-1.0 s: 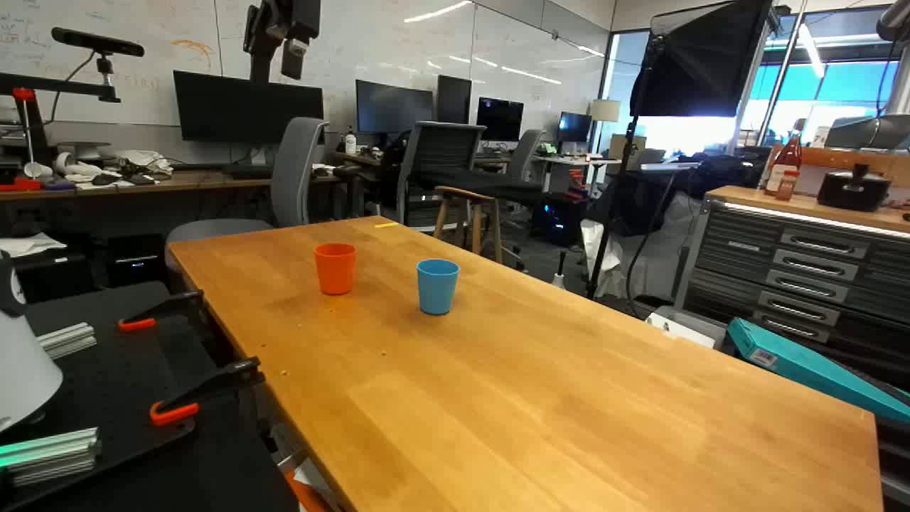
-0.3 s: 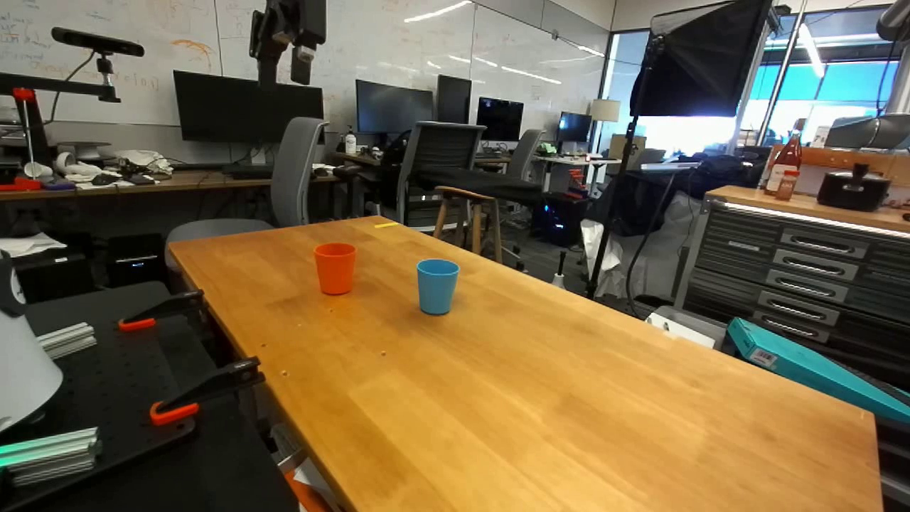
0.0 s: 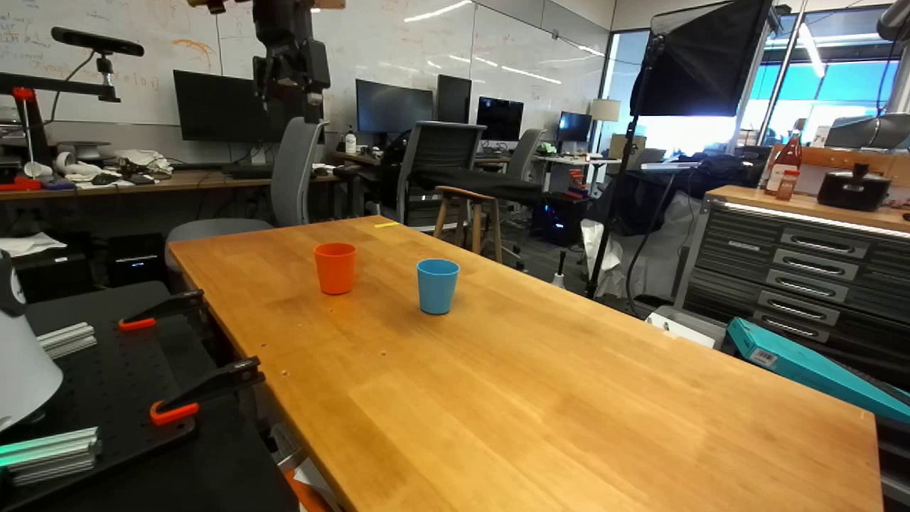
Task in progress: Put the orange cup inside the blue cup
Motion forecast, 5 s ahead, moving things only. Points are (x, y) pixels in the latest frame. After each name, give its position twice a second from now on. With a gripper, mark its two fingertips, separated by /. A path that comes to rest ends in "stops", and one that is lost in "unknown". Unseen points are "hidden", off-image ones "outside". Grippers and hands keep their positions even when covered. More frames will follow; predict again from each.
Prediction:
orange cup: (336, 269) (336, 269) (336, 269) (336, 269) (342, 269) (347, 268) (368, 245) (394, 217) (430, 210) (443, 216) (439, 226)
gripper: (313, 122)/(279, 128) (320, 183)/(287, 186) (347, 225)/(313, 227) (370, 250)/(337, 250) (370, 271)/(354, 271) (365, 269)/(362, 269) (380, 249)/(377, 249) (408, 214)/(405, 214) (448, 206)/(445, 207) (460, 213)/(457, 213) (457, 223)/(454, 223)

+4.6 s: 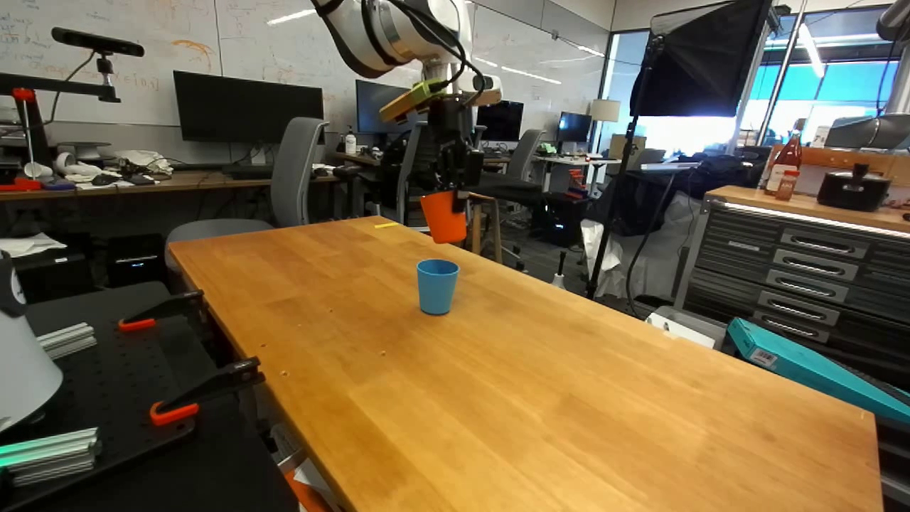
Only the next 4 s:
orange cup: (445, 218) (438, 228) (431, 239) (434, 251) (438, 262) (441, 273) stops
gripper: (460, 214)/(458, 215) (455, 226)/(452, 226) (446, 237)/(443, 237) (446, 237)/(443, 237) (448, 239)/(435, 240) (446, 214)/(417, 219) (381, 172)/(348, 179) (357, 148)/(322, 151) (373, 134)/(339, 138)

